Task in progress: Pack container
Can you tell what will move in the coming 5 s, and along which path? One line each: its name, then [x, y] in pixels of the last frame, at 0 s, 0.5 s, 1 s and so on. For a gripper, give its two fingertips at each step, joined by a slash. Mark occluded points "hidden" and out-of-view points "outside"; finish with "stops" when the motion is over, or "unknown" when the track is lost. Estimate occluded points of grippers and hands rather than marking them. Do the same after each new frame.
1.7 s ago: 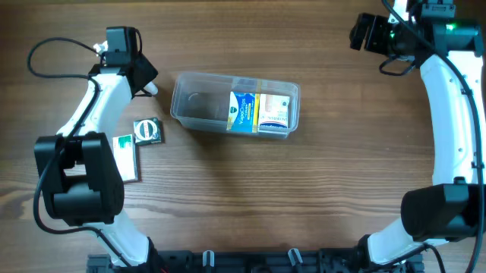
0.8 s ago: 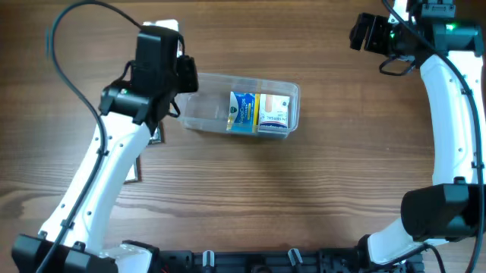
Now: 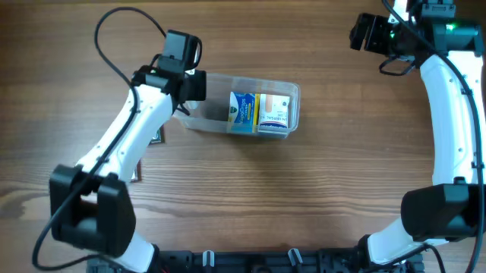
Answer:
left gripper: [180, 93]/[197, 93] [179, 93]/[199, 96] [165, 87]/[190, 91] [141, 79]/[175, 81] [134, 92]/[169, 87] [132, 111]/[165, 98] [133, 120]/[167, 106] [122, 125]/[161, 104] [110, 126]/[153, 99] [105, 127]/[150, 99] [108, 135]/[155, 111]

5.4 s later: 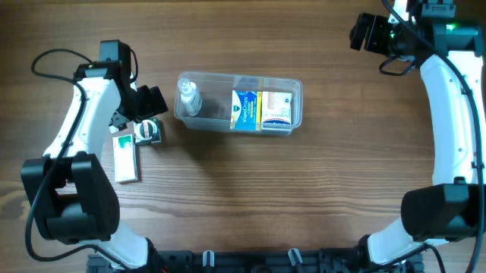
dark green box with white ring: [147, 131] [147, 131] [147, 131] [147, 131] [147, 131] [148, 133] [167, 116] [200, 94] [213, 99] [216, 105] [219, 111]
left gripper: [113, 130]/[163, 111] [111, 135]/[158, 118] [109, 140]/[154, 126] [113, 133]/[158, 126] [117, 134]/[159, 132] [130, 135]/[161, 133] [152, 117]/[180, 117] [186, 93]/[214, 95] [200, 97]/[228, 101] [202, 103]/[230, 107] [205, 108]/[232, 112]

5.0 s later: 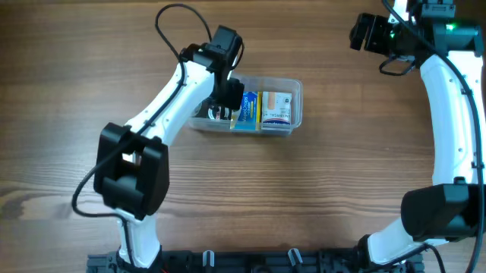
long white and green box: [125, 159] [125, 159] [125, 159] [125, 159] [125, 159] [125, 159] [127, 159] [127, 146] [174, 80] [238, 71] [268, 92]
left gripper: [205, 108]/[232, 112] [100, 123]/[150, 102] [97, 168]/[146, 144] [94, 173]/[140, 149] [96, 176]/[143, 154] [99, 174]/[143, 153] [106, 168]/[140, 151] [113, 150]/[135, 139] [162, 90]/[178, 72] [230, 84]/[239, 61] [226, 90]/[244, 73]

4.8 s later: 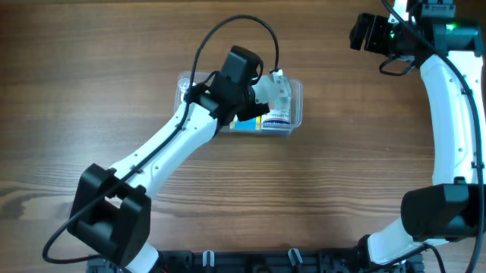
left gripper: [261, 101]/[267, 79] [174, 73]/[208, 64] [90, 58]/[147, 50] [80, 67]/[134, 58] [80, 67]/[134, 58] [80, 67]/[134, 58] [80, 67]/[134, 58] [80, 67]/[134, 58] [80, 67]/[134, 58] [80, 67]/[134, 58] [67, 65]/[124, 56]
right gripper: [355, 46]/[402, 58] [355, 46]/[402, 58] [355, 46]/[402, 58] [359, 43]/[407, 55] [374, 31]/[432, 42] [374, 79]/[432, 82] [364, 127]/[418, 124] [354, 132]/[402, 131] [348, 136]/[393, 135] stops

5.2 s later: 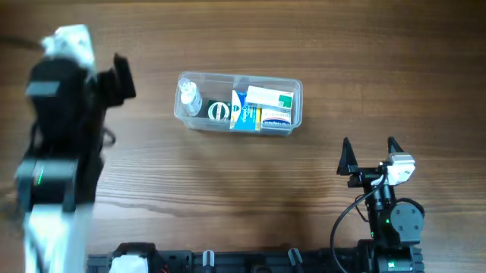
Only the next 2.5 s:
left gripper: [58, 64]/[118, 55] [93, 120]/[147, 121] [119, 135]/[167, 140] [129, 139]/[174, 144] stops

